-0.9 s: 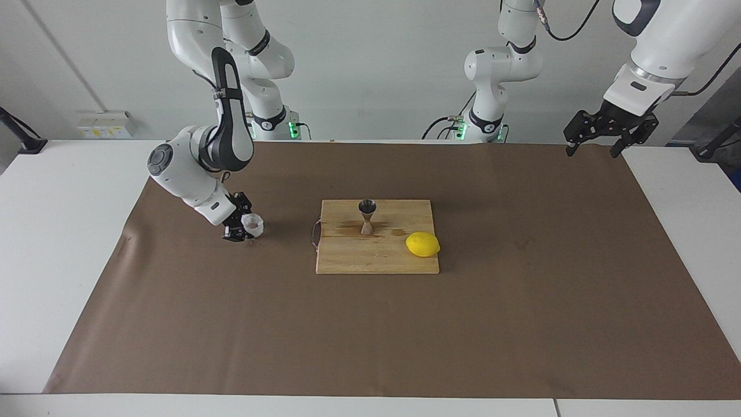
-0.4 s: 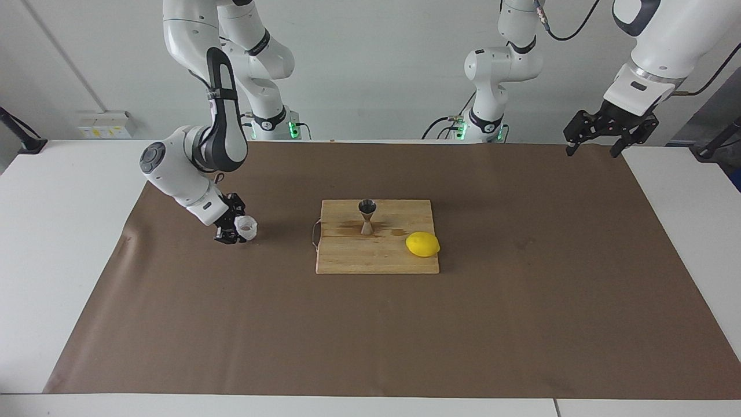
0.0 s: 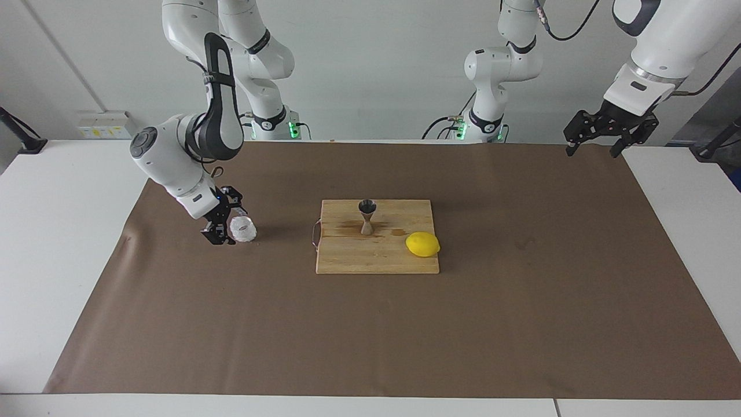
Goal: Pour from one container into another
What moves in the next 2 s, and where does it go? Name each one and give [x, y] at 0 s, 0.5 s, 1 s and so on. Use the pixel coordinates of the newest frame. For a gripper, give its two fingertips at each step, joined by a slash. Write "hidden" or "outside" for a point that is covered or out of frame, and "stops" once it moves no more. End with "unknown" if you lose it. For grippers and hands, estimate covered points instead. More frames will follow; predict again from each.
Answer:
left gripper: [233, 242]/[247, 214] [235, 231]/[254, 202] [221, 218]/[257, 196] [199, 192]/[240, 188] [189, 174]/[230, 179]

